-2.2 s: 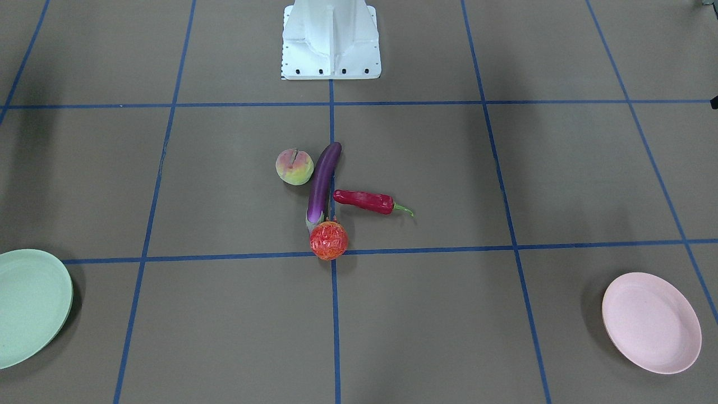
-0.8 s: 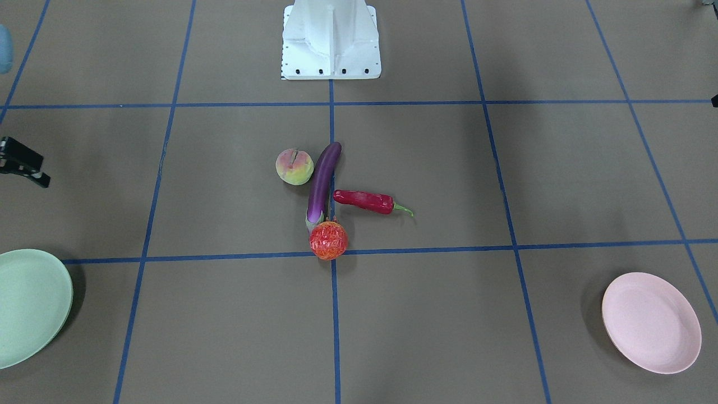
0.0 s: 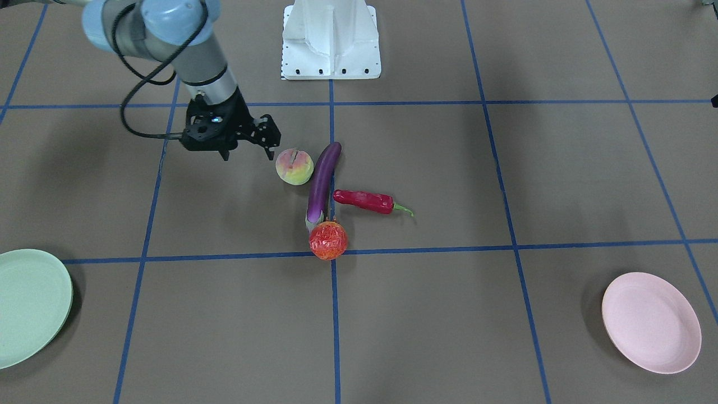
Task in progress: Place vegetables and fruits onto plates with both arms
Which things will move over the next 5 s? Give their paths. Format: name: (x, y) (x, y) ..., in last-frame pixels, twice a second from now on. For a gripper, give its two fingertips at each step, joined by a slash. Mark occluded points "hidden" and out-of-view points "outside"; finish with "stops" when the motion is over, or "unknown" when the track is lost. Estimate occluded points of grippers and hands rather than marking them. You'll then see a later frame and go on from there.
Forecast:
peach: (294, 166) (293, 167) (293, 167) (292, 166) (251, 190) (191, 226) (130, 263) (63, 286) (18, 299) (14, 292) (10, 285)
robot's right gripper: (270, 158)/(229, 159) (317, 162)/(277, 161) (312, 169)/(274, 167) (310, 168)/(272, 167) (309, 168)/(274, 166) (271, 197)/(232, 198) (151, 252)/(104, 262) (53, 296)/(6, 312) (25, 287)/outside (36, 289)/outside (147, 272)/(99, 283)

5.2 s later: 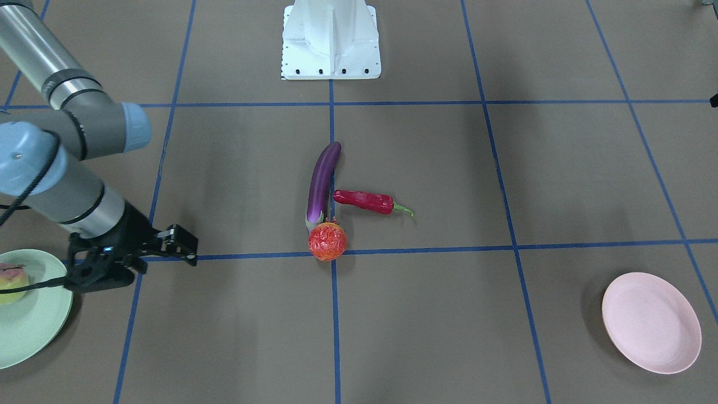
red pomegranate: (329, 240) (329, 240) (329, 240) (328, 241) (326, 242) (314, 253) (302, 264) (248, 284) (111, 322) (51, 331) (30, 325)
robot's right gripper: (192, 263)/(146, 270) (299, 234)/(255, 236) (340, 226)/(298, 227) (342, 230)/(300, 232) (344, 234)/(303, 237) (348, 237)/(307, 240) (344, 242)/(308, 245) (278, 281)/(238, 287) (134, 318)/(86, 331) (46, 316)/outside (23, 313)/outside

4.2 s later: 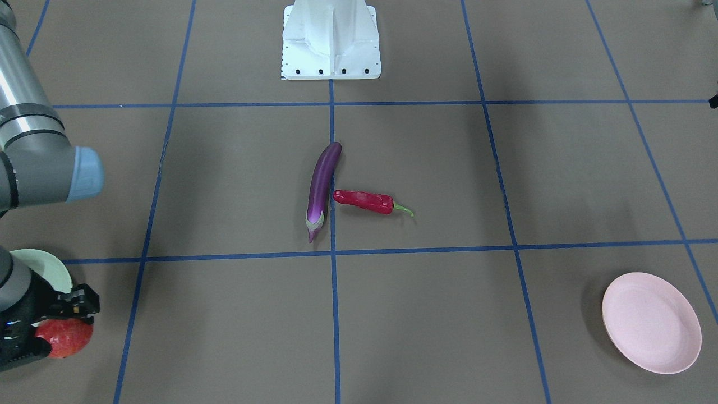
red pomegranate: (65, 334) (44, 329) (23, 323) (16, 321) stops
purple eggplant: (322, 190) (322, 190) (322, 190) (322, 190) (322, 190) (322, 190) (322, 190) (322, 190) (322, 190) (331, 201) (344, 218)
robot's left gripper: outside/(711, 106) outside/(711, 106) outside/(714, 111) outside outside/(680, 143) (594, 164)/(550, 157) (465, 180)/(423, 179) (374, 155)/(335, 151) (346, 167)/(309, 165) (330, 176)/(301, 173) (323, 182)/(307, 180)
robot's right gripper: (94, 320)/(45, 335) (37, 314)/outside (5, 313)/outside outside outside outside stops

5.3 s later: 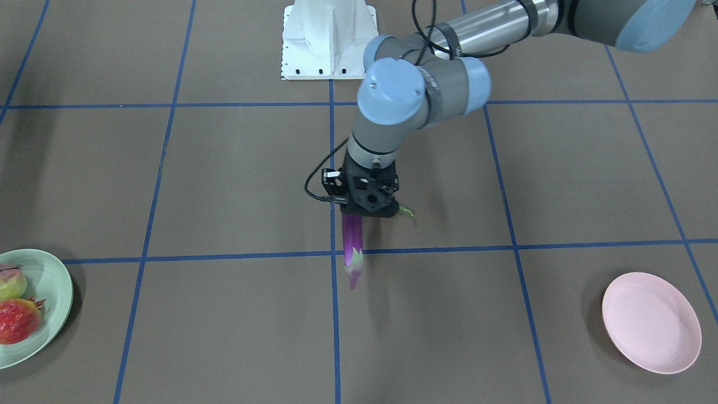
purple eggplant: (353, 230) (468, 266) (582, 302) (656, 325) (650, 325) (644, 324) stops
red chili pepper: (370, 202) (370, 202) (370, 202) (370, 202) (370, 202) (370, 202) (370, 202) (370, 202) (370, 202) (370, 202) (388, 207)
robot's left gripper: (361, 205)/(343, 203) (514, 275)/(495, 271) (649, 317)/(630, 310) (676, 310)/(645, 299) (661, 300)/(615, 287) (538, 258)/(497, 253) (434, 212)/(397, 220) (391, 190)/(360, 210) (385, 182)/(358, 205) (380, 183)/(354, 205) (368, 193)/(360, 200)

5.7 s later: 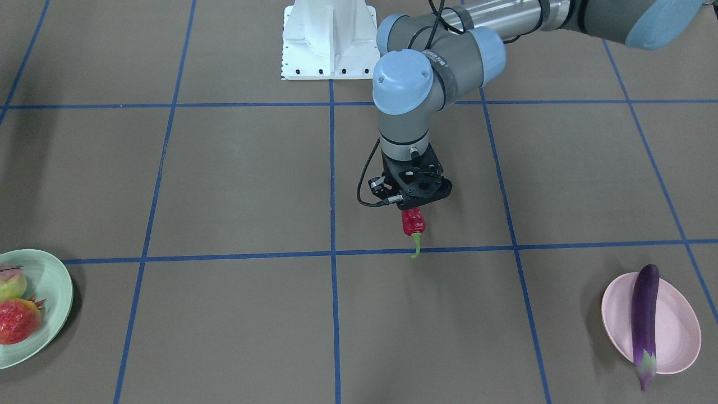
red chili pepper: (411, 213) (518, 250) (601, 280) (634, 299) (668, 318) stops
robot's left gripper: (412, 201)/(399, 205) (512, 229)/(497, 228) (633, 276)/(616, 271) (685, 308)/(669, 303) (687, 308)/(667, 304) (695, 302)/(646, 293) outside/(680, 236) outside outside outside outside

